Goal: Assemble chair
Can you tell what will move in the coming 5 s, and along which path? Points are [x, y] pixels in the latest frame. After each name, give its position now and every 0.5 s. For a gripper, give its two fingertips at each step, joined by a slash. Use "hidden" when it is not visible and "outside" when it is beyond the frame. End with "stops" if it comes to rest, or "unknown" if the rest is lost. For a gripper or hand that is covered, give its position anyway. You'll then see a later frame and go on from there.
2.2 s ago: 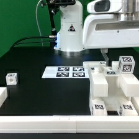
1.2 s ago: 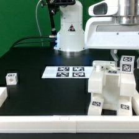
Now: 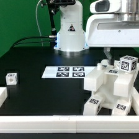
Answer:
white cube nut with tags: [129, 64] [129, 64] [130, 64] [131, 65] stops
white partly assembled chair: [110, 87] [110, 87] [110, 87] [114, 88] [115, 88] [116, 88] [117, 89] stops
gripper: [115, 65]/outside [116, 65]/outside [121, 66]/[137, 64] [125, 65]/[137, 65] [126, 65]/[137, 66] [126, 65]/[137, 67] [120, 65]/outside [118, 66]/outside [123, 66]/[137, 64] [125, 65]/[137, 65] [126, 65]/[137, 66]

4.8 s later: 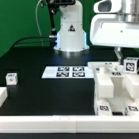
gripper: [126, 65]/[137, 66] [129, 64]/[137, 67] [126, 63]/outside [118, 64]/outside [121, 66]/outside [124, 65]/[136, 66] [128, 65]/[136, 67] [131, 64]/[137, 68] [122, 63]/outside [116, 66]/outside [124, 67]/[138, 68]

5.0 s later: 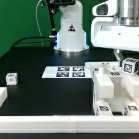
gripper: [124, 67]/[138, 68] [128, 66]/[136, 69] [132, 66]/[137, 69] [123, 66]/outside [119, 67]/outside [127, 67]/[138, 68] [130, 66]/[137, 69] [131, 66]/[138, 70] [118, 66]/outside [115, 66]/outside [120, 67]/[137, 68]

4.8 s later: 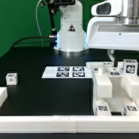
gripper: [116, 66]/outside [123, 66]/[135, 68] [127, 66]/[135, 69] [130, 66]/[133, 69] [125, 63]/outside [120, 65]/outside [118, 66]/outside [127, 66]/[138, 68] [129, 66]/[136, 69] [131, 65]/[133, 69] [132, 65]/[133, 69]

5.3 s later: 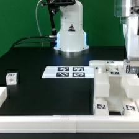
gripper: [132, 64]/[134, 71] [125, 55]/[133, 61] [121, 52]/[130, 57] [98, 51]/[115, 53] [93, 53]/[117, 53] [65, 59]/[91, 57] [56, 63]/[81, 61] [42, 67]/[64, 65] [26, 67]/[47, 65] [15, 69]/[35, 68] [6, 72]/[25, 70]

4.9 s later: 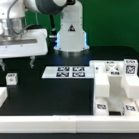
white cube nut with tags: [12, 79] [12, 79] [15, 79] [28, 78] [32, 78] [37, 79] [41, 78] [40, 78] [43, 79] [46, 80] [45, 81]
gripper: [7, 71]/[27, 69] [4, 78]/[23, 77] [8, 79]/[19, 79] [22, 79]/[31, 78] [25, 80]/[33, 78] [34, 80]/[40, 78] [39, 79]/[42, 77] [40, 79]/[39, 77] [43, 80]/[39, 77] [48, 81]/[42, 78] [50, 81]/[37, 76]

